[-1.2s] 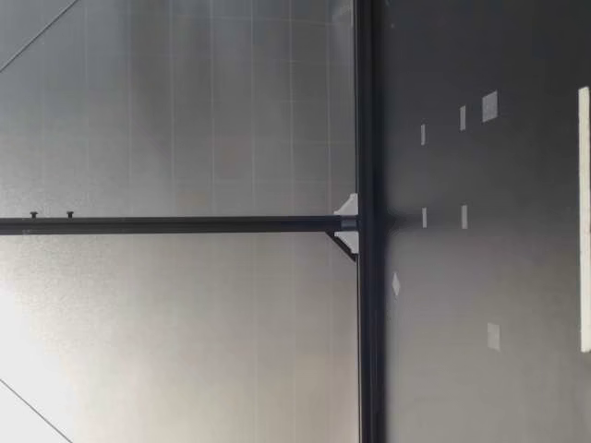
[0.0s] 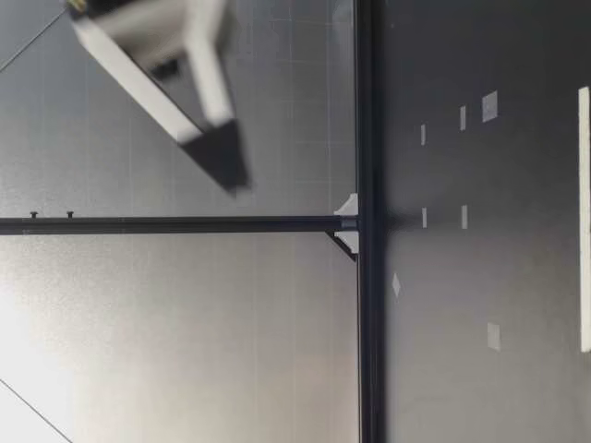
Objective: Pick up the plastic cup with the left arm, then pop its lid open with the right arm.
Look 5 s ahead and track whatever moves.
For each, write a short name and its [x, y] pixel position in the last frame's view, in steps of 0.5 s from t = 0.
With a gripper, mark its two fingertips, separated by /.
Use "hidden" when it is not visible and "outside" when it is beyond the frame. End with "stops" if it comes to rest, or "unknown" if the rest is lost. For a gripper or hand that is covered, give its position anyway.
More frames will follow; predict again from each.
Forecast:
translucent plastic cup: hidden hidden hidden hidden hidden hidden hidden [390, 343] [334, 328] [277, 312] [269, 306]
clear plastic lid: hidden hidden hidden hidden hidden hidden hidden [358, 340] [304, 325] [250, 310] [234, 343]
left gripper: [242, 191]/[238, 194] [421, 290]/[414, 286] [570, 356]/[560, 351] [589, 372]/[589, 365] [589, 364]/[589, 357] [589, 357]/[589, 350] [472, 282]/[475, 282] [323, 191]/[331, 199] [249, 213]/[293, 226] [175, 234]/[255, 252] [150, 219]/[216, 239]
right gripper: outside outside outside outside outside [589, 425]/[589, 378] [523, 392]/[509, 363] [438, 351]/[406, 343] [375, 319]/[349, 318] [313, 288]/[292, 293] [304, 278]/[283, 286]

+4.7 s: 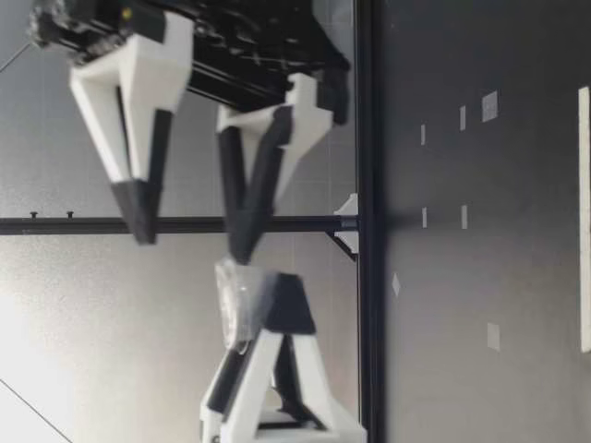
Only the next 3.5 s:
translucent plastic cup: [255, 305] [279, 306] [289, 307] [299, 308] [300, 309] stops
clear plastic lid: [228, 304] [239, 369] [244, 395] [252, 394] stops
left gripper: [146, 243]/[240, 262] [153, 202]/[200, 224] [214, 173]/[215, 195] [212, 169]/[207, 194] [214, 173]/[210, 198] [217, 177]/[212, 203] stops
right gripper: [288, 275]/[269, 282] [314, 280]/[292, 288] [326, 283]/[303, 290] [336, 284]/[312, 292] [338, 285]/[313, 292] stops

